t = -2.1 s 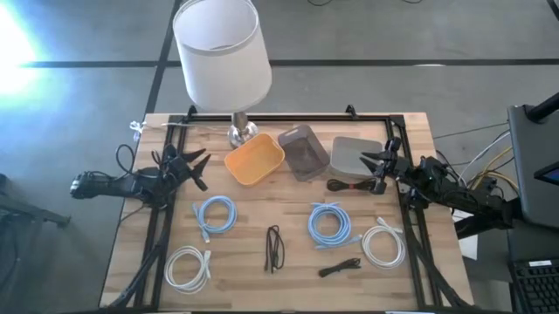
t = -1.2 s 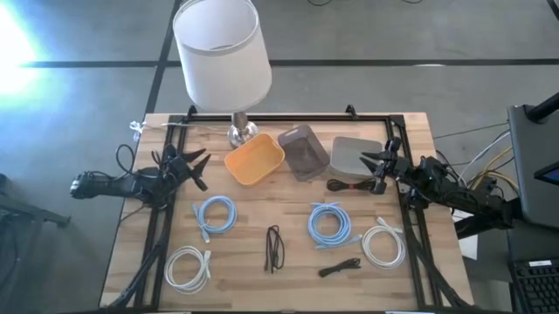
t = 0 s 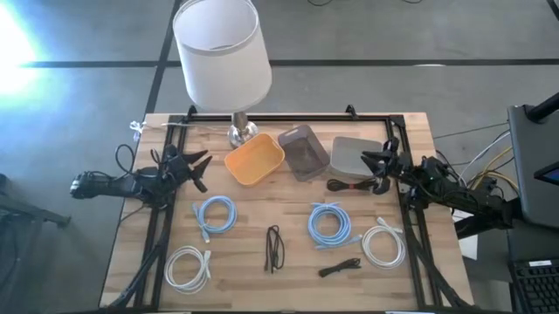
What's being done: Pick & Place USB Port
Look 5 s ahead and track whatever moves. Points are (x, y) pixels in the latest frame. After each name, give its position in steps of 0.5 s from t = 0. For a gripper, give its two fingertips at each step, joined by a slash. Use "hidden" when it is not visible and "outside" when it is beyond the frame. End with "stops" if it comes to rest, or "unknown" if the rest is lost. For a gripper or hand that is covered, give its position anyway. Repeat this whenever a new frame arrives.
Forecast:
blue coiled cable: (216, 216) (216, 216) (216, 216) (216, 216) (216, 216) (218, 213) (231, 203) (249, 171) (255, 153) stops
robot's left gripper: (208, 152)/(212, 157) (205, 153)/(207, 159) (215, 155)/(217, 162) (218, 168)/(222, 179) (212, 191)/(216, 200) (216, 197)/(217, 200) (230, 187)/(230, 187) (238, 153)/(238, 154) (244, 133)/(245, 133) (244, 133)/(245, 134) (243, 134)/(248, 139)
robot's right gripper: (362, 156)/(363, 153) (378, 150)/(379, 145) (343, 151)/(344, 142) (323, 155)/(325, 146) (318, 160)/(319, 151) stops

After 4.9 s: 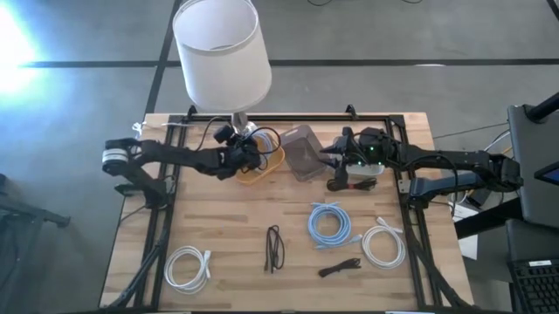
blue coiled cable: (329, 223) (329, 223) (329, 223) (330, 222) (330, 222) (327, 222) (325, 221) (310, 207) (282, 161) (259, 153) (254, 151)
robot's left gripper: (245, 134)/(248, 138) (240, 128)/(247, 136) (244, 131)/(250, 139) (244, 131)/(251, 139) (244, 132)/(251, 140) (244, 132)/(250, 140) (244, 132)/(250, 140) (244, 132)/(250, 140) (240, 124)/(248, 132) (241, 136)/(247, 144) (239, 138)/(245, 147)
robot's right gripper: (318, 159)/(319, 152) (315, 182)/(315, 173) (322, 213)/(323, 204) (324, 216)/(324, 208) (324, 209)/(325, 201) (322, 212)/(322, 205) (321, 208)/(321, 207) (306, 191)/(306, 191) (289, 144)/(289, 144) (270, 139)/(270, 139) (261, 135)/(262, 134)

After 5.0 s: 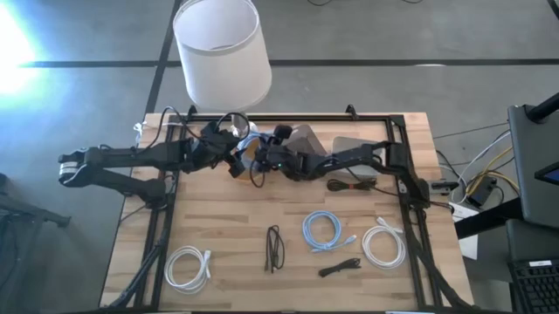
blue coiled cable: (324, 231) (324, 231) (324, 231) (324, 231) (324, 231) (329, 230) (309, 217) (293, 185) (288, 181) (284, 179) (280, 169)
robot's left gripper: (239, 138)/(245, 147) (239, 138)/(245, 147) (238, 141)/(244, 149) (257, 157)/(260, 166) (267, 159)/(270, 168) (267, 158)/(271, 167) (271, 167)/(274, 175) (274, 173)/(276, 181) (276, 175)/(277, 183) (278, 174)/(279, 182) (275, 170)/(275, 170)
robot's right gripper: (261, 135)/(262, 134) (265, 141)/(268, 134) (289, 155)/(292, 147) (319, 199)/(321, 192) (331, 220)/(333, 215) (329, 219)/(331, 213) (313, 197)/(313, 196) (302, 168)/(302, 168) (295, 164)/(295, 163) (291, 163)/(291, 162) (293, 170)/(294, 166)

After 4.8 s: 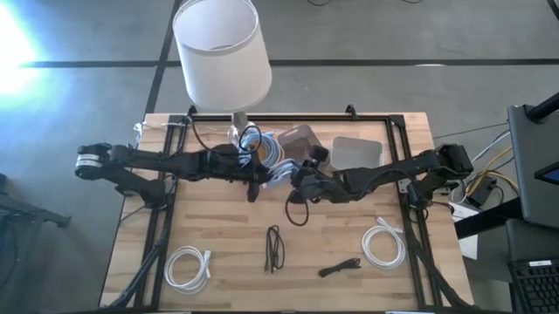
blue coiled cable: (281, 173) (278, 162) (257, 154) (255, 156) (252, 157) (249, 158) stops
black cable with red tie: hidden hidden hidden hidden hidden hidden hidden (351, 185) (351, 186) (351, 186) (352, 200)
robot's left gripper: (277, 172)/(277, 174) (272, 159)/(272, 159) (252, 151)/(252, 152) (243, 149)/(243, 150) (237, 150)/(241, 153) (224, 148)/(230, 153) (220, 140)/(226, 145) (226, 139)/(231, 144) stops
robot's right gripper: (291, 166)/(292, 164) (292, 171)/(295, 165) (294, 171)/(298, 162) (294, 171)/(298, 162) (294, 171)/(299, 162) (296, 171)/(300, 162) (306, 182)/(309, 173) (340, 195)/(344, 187) (335, 194)/(339, 187) (337, 190)/(340, 185) (333, 193)/(333, 193)

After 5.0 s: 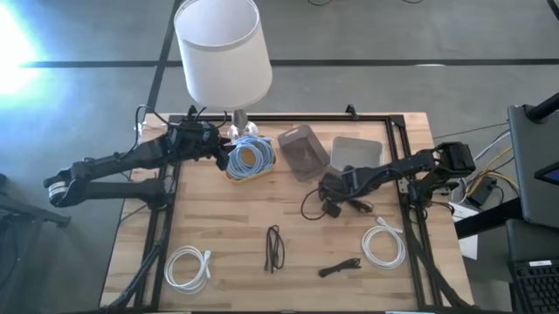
black cable with red tie: (352, 200) (323, 178) (311, 159) (309, 157) (308, 161) stops
black looped cable: (274, 249) (274, 249) (274, 249) (274, 249) (274, 249) (274, 249) (274, 249) (274, 249) (274, 249) (277, 248) (284, 237)
robot's left gripper: (230, 139)/(235, 144) (230, 140)/(235, 145) (230, 140)/(235, 145) (230, 140)/(235, 145) (230, 140)/(235, 145) (230, 140)/(235, 146) (244, 162)/(245, 169) (261, 199)/(258, 208) (277, 217)/(272, 225) (277, 230)/(271, 237) (276, 231)/(273, 234)
robot's right gripper: (333, 193)/(333, 193) (308, 182)/(308, 182) (301, 134)/(301, 134) (302, 144)/(302, 144) (295, 150)/(297, 148) (290, 167)/(292, 164) (300, 190)/(301, 186) (317, 203)/(317, 199) (324, 203)/(325, 200) (320, 202)/(320, 198) (319, 202)/(319, 199)

